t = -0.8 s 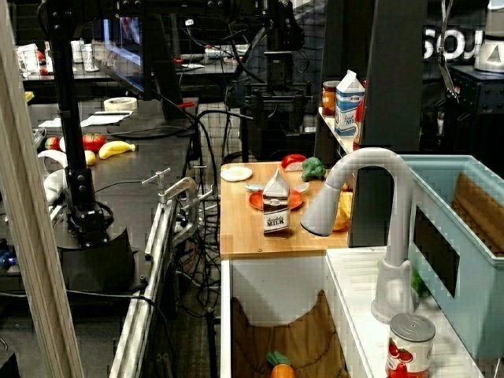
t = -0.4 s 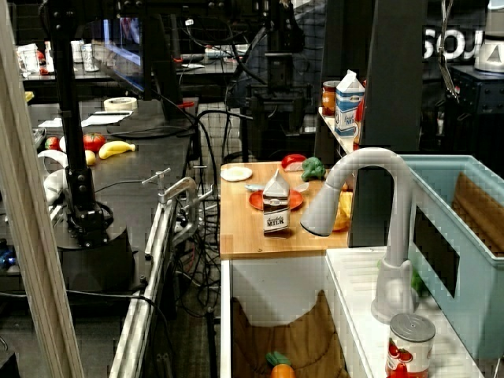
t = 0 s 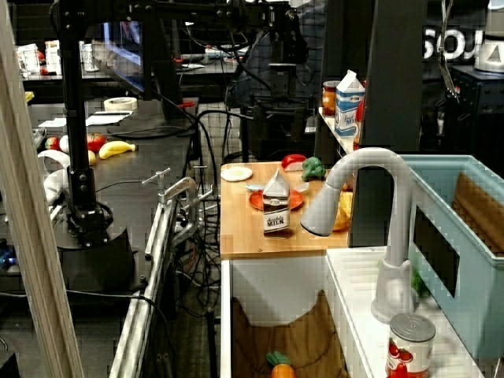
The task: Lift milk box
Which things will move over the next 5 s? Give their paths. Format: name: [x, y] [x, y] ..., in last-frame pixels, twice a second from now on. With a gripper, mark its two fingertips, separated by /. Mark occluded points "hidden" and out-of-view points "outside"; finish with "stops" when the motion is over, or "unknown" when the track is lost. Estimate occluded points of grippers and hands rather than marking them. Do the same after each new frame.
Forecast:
chocolate milk carton: [276, 203] [276, 203] [276, 203] [276, 203] [276, 203] [278, 204] [281, 205] [282, 206] [278, 204] [285, 157] [280, 131]
black robot gripper: [259, 140]/[296, 142] [260, 149]/[296, 149] [261, 159]/[296, 157] [262, 168]/[296, 165] [262, 176]/[295, 175] [263, 183]/[296, 184] [265, 189]/[298, 191] [266, 193]/[298, 196] [262, 189]/[295, 192] [268, 141]/[304, 146] [262, 113]/[300, 118]

